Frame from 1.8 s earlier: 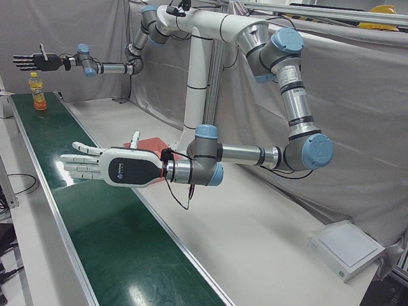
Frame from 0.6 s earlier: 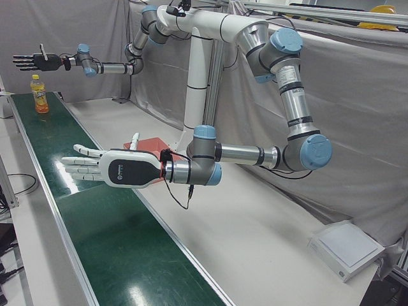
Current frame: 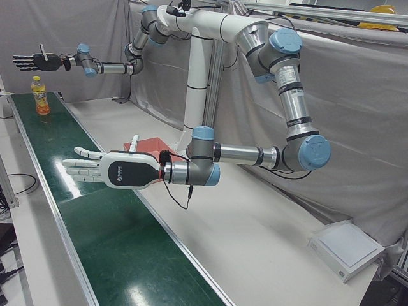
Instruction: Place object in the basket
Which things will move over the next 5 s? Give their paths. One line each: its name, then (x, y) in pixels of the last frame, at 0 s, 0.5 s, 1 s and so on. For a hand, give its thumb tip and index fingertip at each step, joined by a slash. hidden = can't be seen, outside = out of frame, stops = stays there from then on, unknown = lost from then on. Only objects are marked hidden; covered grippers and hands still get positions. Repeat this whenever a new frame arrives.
orange drink bottle with yellow cap: (40, 96) (41, 98) (42, 99) (43, 100) (44, 101) (44, 102) (45, 104) (46, 105) (47, 107) (48, 108) (49, 110)
right robot hand: (136, 136)/(75, 150) (136, 136)/(76, 151) (136, 137)/(76, 152) (136, 138)/(76, 152) (136, 138)/(76, 153) (136, 140)/(76, 156) (136, 144)/(74, 161) (135, 148)/(72, 167) (135, 151)/(71, 171) (135, 154)/(70, 175) (135, 157)/(70, 179)

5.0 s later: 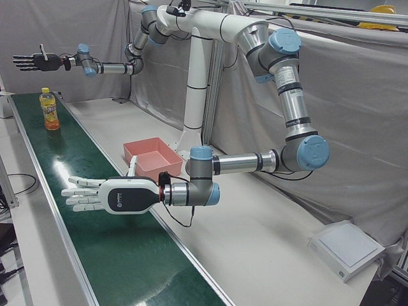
orange drink bottle with yellow cap: (49, 110) (50, 112) (51, 113) (52, 115) (53, 116) (54, 117) (55, 119) (56, 121) (57, 123) (59, 125) (60, 127)

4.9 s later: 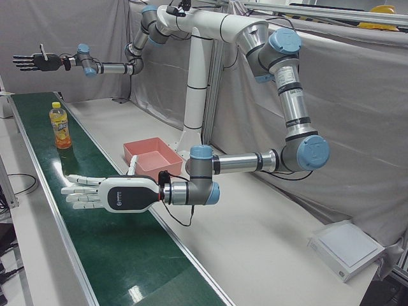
orange drink bottle with yellow cap: (60, 126) (61, 128) (63, 131) (64, 133) (65, 135) (66, 137) (68, 139) (70, 142) (71, 144) (73, 146) (75, 149)
right robot hand: (135, 156)/(68, 178) (135, 156)/(68, 178) (135, 156)/(68, 178) (134, 155)/(67, 176) (133, 154)/(66, 174) (132, 153)/(64, 172) (126, 149)/(58, 165) (117, 142)/(51, 157) (113, 140)/(50, 154) (108, 139)/(46, 153) (103, 137)/(41, 152)

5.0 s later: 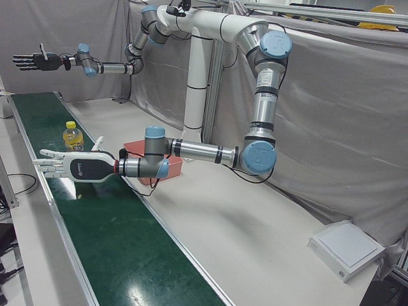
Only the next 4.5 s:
orange drink bottle with yellow cap: (75, 149) (76, 150) (77, 150) (78, 151) (91, 135) (106, 124) (121, 129) (135, 133) (146, 137) (151, 140)
right robot hand: (102, 137)/(41, 152) (97, 138)/(46, 149) (92, 139)/(50, 147) (87, 140)/(55, 144) (100, 125)/(70, 127) (114, 115)/(86, 116) (129, 120)/(103, 121) (143, 124)/(119, 126) (155, 124)/(130, 128) (165, 121)/(135, 129)

